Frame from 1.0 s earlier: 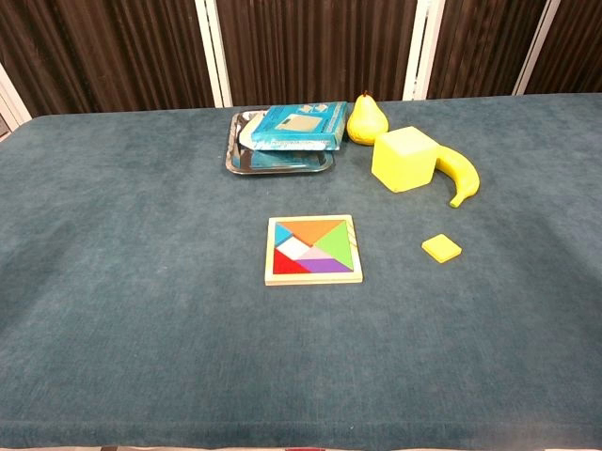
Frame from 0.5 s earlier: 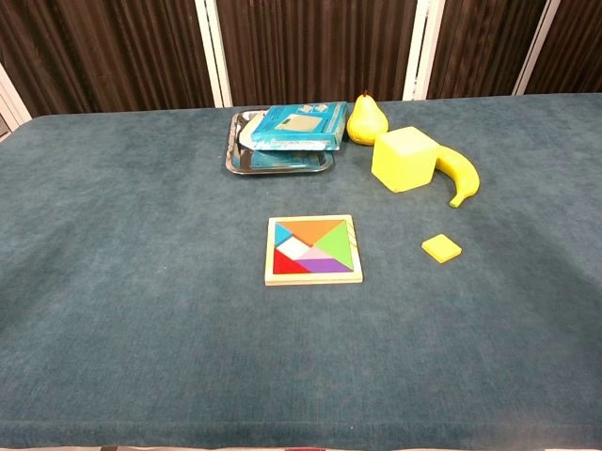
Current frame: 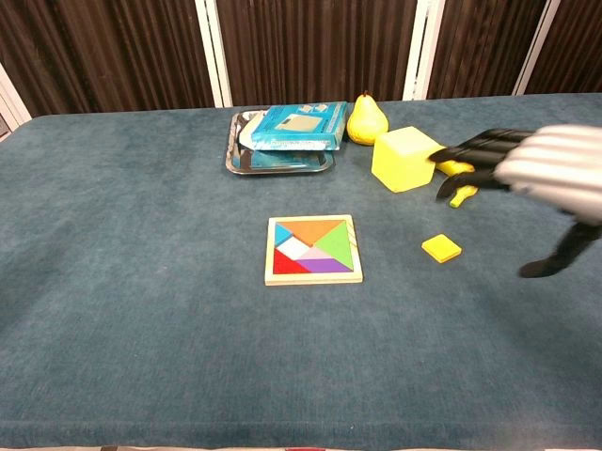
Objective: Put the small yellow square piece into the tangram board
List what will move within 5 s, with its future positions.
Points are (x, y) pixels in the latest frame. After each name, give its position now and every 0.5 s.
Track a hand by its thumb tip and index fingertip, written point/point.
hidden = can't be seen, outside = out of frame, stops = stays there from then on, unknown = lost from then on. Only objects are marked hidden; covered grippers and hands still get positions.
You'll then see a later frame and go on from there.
small yellow square piece: (441, 248) (441, 248) (441, 248) (443, 249) (443, 249) (401, 235) (341, 222) (311, 238) (294, 245) stops
five-fingered robot hand: (522, 272)/(439, 197) (456, 256)/(409, 222) (460, 256)/(424, 230) (459, 256)/(432, 236) (459, 256)/(434, 238) (419, 243)/(394, 222) (358, 230)/(333, 208) (327, 245)/(304, 225) (309, 250)/(283, 230) (306, 247)/(275, 225) (319, 236)/(257, 184)

